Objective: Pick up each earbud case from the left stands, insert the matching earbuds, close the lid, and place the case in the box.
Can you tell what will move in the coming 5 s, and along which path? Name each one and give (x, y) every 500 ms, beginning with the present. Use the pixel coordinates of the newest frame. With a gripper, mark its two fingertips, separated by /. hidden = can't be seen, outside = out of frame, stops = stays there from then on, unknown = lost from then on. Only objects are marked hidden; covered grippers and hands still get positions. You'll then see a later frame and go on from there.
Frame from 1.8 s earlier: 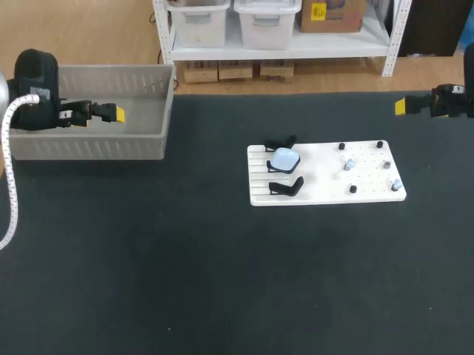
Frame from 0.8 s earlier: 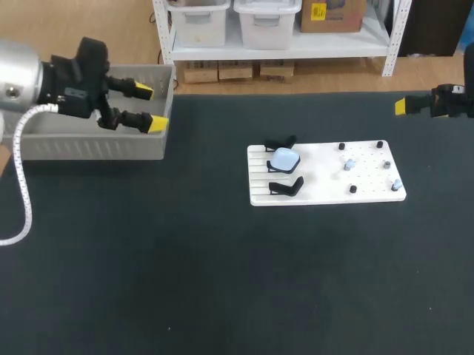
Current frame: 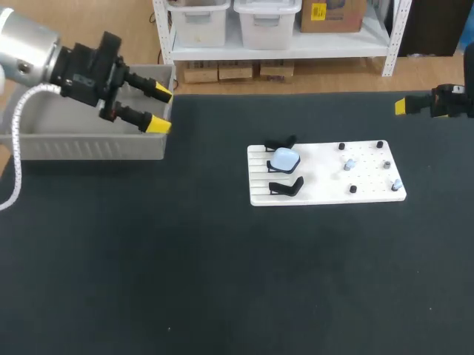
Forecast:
robot's left gripper: (171, 99)/(168, 126) (202, 112)/(200, 140) (231, 127)/(228, 154) (250, 135)/(250, 164) (260, 147)/(260, 164) (266, 153)/(266, 169) (270, 155)/(270, 170) (276, 154)/(276, 167) (277, 155)/(277, 167) (279, 156)/(279, 167) (281, 157)/(281, 167)

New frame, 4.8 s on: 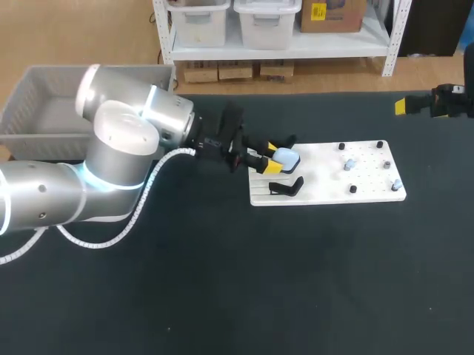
light blue earbud case: (284, 159) (286, 160) (278, 147) (275, 133) (278, 131) stops
robot's left gripper: (281, 157)/(281, 167) (282, 159)/(282, 166) (275, 147)/(275, 155) (272, 131)/(272, 139) (278, 129)/(277, 137) stops
robot's right gripper: (398, 110)/(431, 113) (398, 110)/(431, 113) (398, 110)/(431, 113) (398, 110)/(431, 113) (398, 110)/(431, 113) (398, 110)/(431, 113) (397, 110)/(430, 112) (374, 116)/(406, 111) (334, 137)/(367, 128) (298, 143)/(334, 133) (286, 143)/(321, 134)

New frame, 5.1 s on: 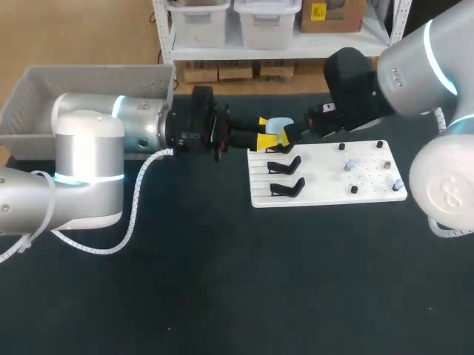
robot's right gripper: (285, 141)/(320, 133) (281, 139)/(315, 133) (280, 138)/(315, 131) (281, 130)/(316, 124) (289, 108)/(324, 101) (336, 131)/(375, 117) (373, 163)/(417, 148) (388, 181)/(415, 170) (390, 190)/(415, 177) (387, 193)/(411, 179) (391, 191)/(409, 180)

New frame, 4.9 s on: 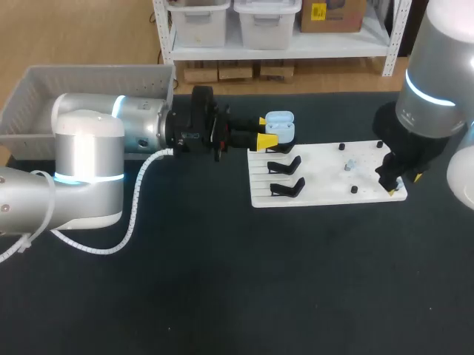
light blue earbud: (398, 184) (398, 184) (398, 184) (398, 184) (399, 184) (399, 184) (395, 163) (367, 138) (351, 126) (337, 118) (326, 119)
robot's right gripper: (390, 191)/(410, 180) (391, 192)/(408, 182) (391, 191)/(405, 183) (393, 190)/(405, 184) (394, 191)/(404, 185) (396, 189)/(403, 185) (391, 168)/(398, 164) (365, 136)/(374, 133) (354, 135)/(363, 133) (337, 123)/(346, 123) (318, 120)/(328, 121)

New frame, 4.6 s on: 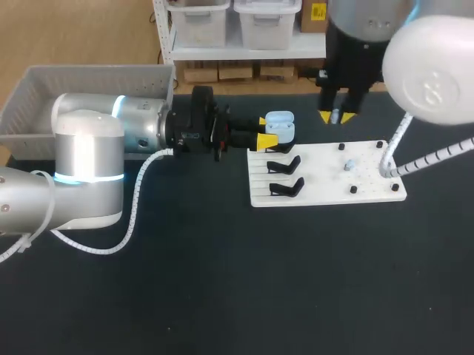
light blue earbud: (335, 116) (324, 119) (315, 120) (308, 118) (304, 115) (301, 114) (294, 119) (293, 120) (292, 122) (291, 125) (291, 128)
robot's right gripper: (330, 120)/(340, 120) (317, 121)/(327, 122) (309, 121)/(319, 123) (301, 119)/(310, 122) (301, 119)/(310, 122) (295, 116)/(304, 119) (292, 118)/(301, 122) (290, 120)/(298, 124) (289, 123)/(297, 127) (289, 125)/(297, 129) (274, 114)/(302, 126)

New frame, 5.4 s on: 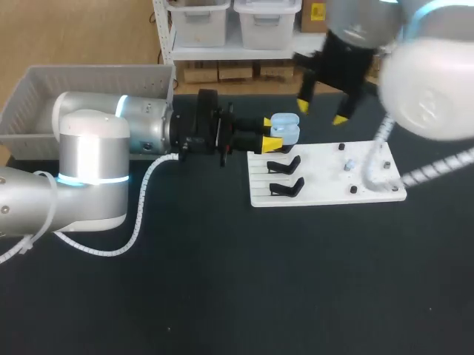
light blue earbud: (350, 164) (350, 164) (350, 164) (350, 164) (350, 164) (350, 164) (350, 164) (350, 164) (349, 163) (347, 151) (341, 129)
robot's right gripper: (310, 112)/(336, 122) (350, 142)/(374, 149) (346, 156)/(375, 162) (342, 162)/(362, 166) (344, 165)/(361, 169) (345, 165)/(359, 169) (345, 166)/(358, 169) (346, 166)/(355, 168) (347, 165)/(354, 167) (344, 153)/(352, 155) (333, 122)/(341, 123)

